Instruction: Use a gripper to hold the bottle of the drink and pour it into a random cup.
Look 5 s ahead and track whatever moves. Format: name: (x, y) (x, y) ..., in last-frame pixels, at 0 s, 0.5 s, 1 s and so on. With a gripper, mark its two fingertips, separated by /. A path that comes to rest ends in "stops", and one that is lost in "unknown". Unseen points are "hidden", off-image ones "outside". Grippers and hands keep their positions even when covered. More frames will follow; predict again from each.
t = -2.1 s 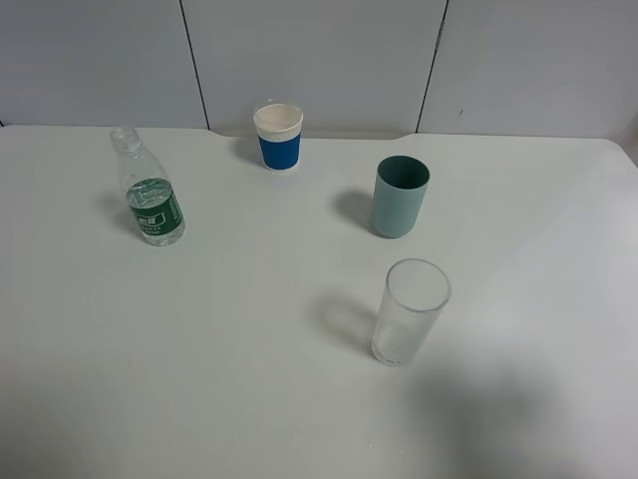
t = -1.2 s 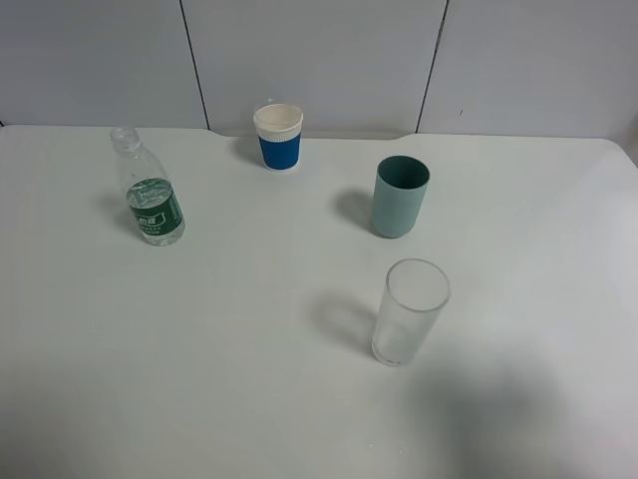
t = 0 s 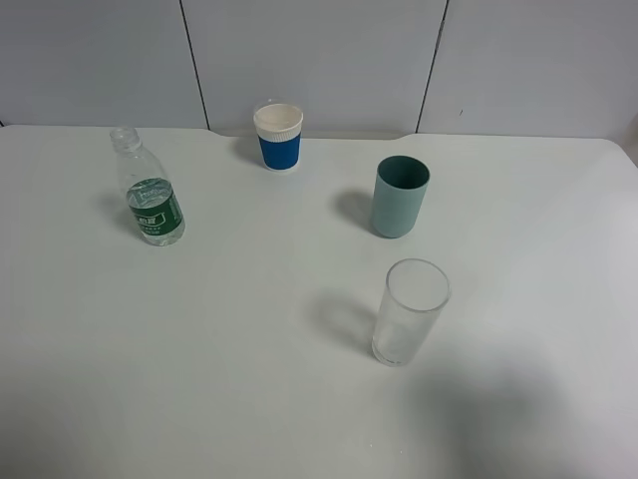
gripper: outside outside outside outside outside (34, 215)/(0, 178) (71, 216)/(24, 178) (112, 217)/(63, 178) (139, 221)/(91, 181) (163, 221)/(114, 183) (185, 217)/(132, 185)

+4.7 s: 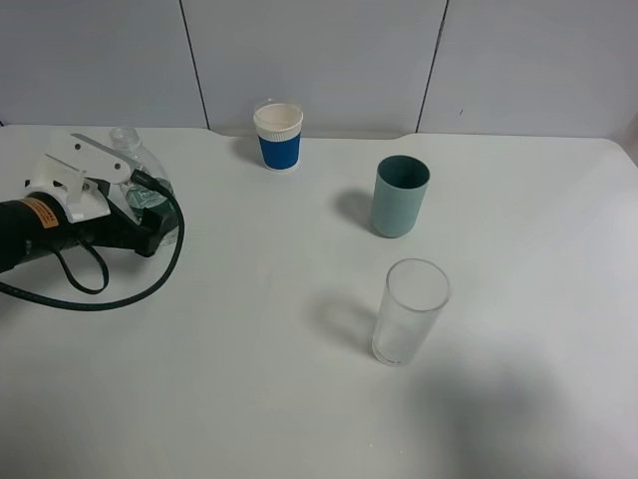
clear plastic bottle with green label: (149, 190) (149, 190) (149, 190) (152, 190) (154, 191) (148, 184) (134, 168) (116, 146) (124, 132) (152, 115) (175, 109)
gripper: (175, 219)/(125, 184) (193, 216)/(138, 187) (200, 204)/(144, 178) (196, 196)/(155, 177) (189, 194)/(160, 180) (184, 187)/(154, 173) (171, 172)/(141, 158) (154, 152)/(124, 138) (164, 141)/(135, 125) (195, 130)/(167, 114) (215, 126)/(189, 110)

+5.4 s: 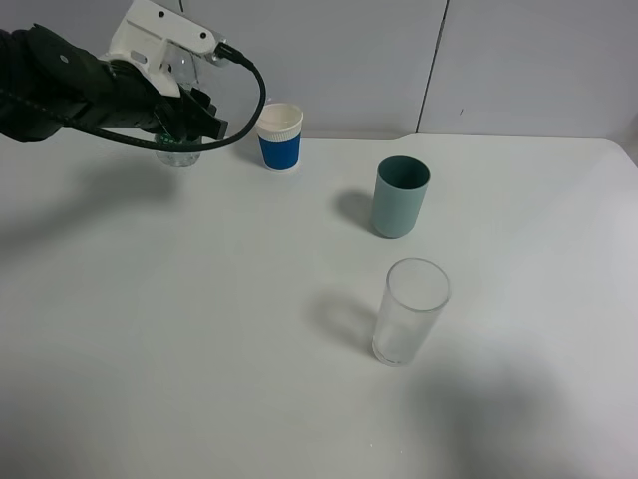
clear plastic bottle with green label: (177, 97) (185, 95) (194, 95) (190, 91) (181, 83) (167, 83) (188, 86) (205, 90) (191, 94) (213, 96) (215, 97)
gripper: (219, 114)/(193, 98) (225, 109)/(199, 94) (231, 107)/(204, 92) (226, 102)/(198, 88) (217, 95)/(188, 81) (199, 99)/(173, 81) (218, 104)/(194, 82) (232, 107)/(210, 84) (218, 113)/(200, 86) (235, 112)/(221, 83) (233, 113)/(223, 81)

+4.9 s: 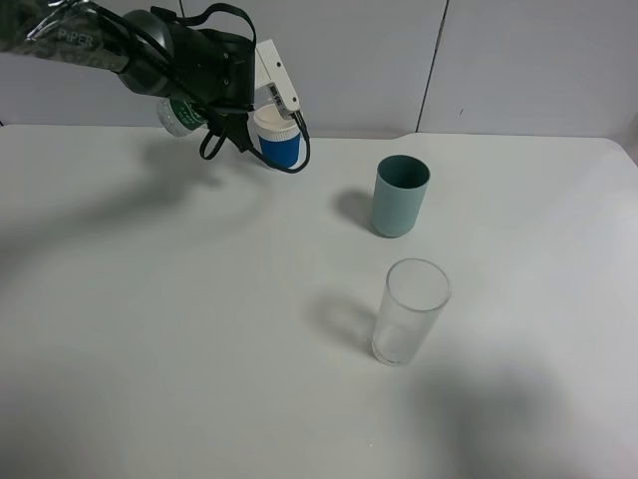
clear plastic bottle with green label: (214, 97) (218, 96) (224, 94) (221, 88) (219, 82) (214, 79) (214, 78) (212, 76) stops
gripper: (233, 114)/(222, 82) (233, 111)/(225, 79) (236, 109)/(230, 76) (231, 104)/(227, 71) (226, 99)/(225, 66) (220, 96)/(220, 63) (219, 94)/(221, 62) (217, 92)/(219, 60) (214, 90)/(217, 58) stops

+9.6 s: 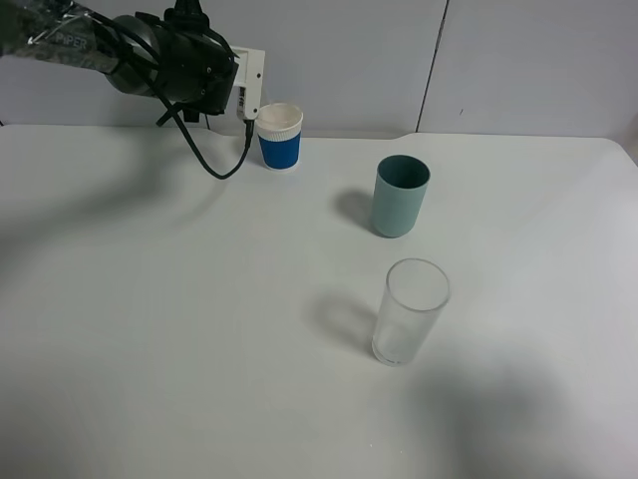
gripper: (203, 87)/(213, 55) (203, 87)/(213, 55) (202, 87)/(213, 55) (202, 87)/(214, 55) (202, 87)/(214, 55) (201, 86)/(215, 55) (200, 86)/(215, 56) (199, 86)/(216, 56) (202, 87)/(220, 57) (203, 87)/(223, 59) (206, 87)/(226, 59)

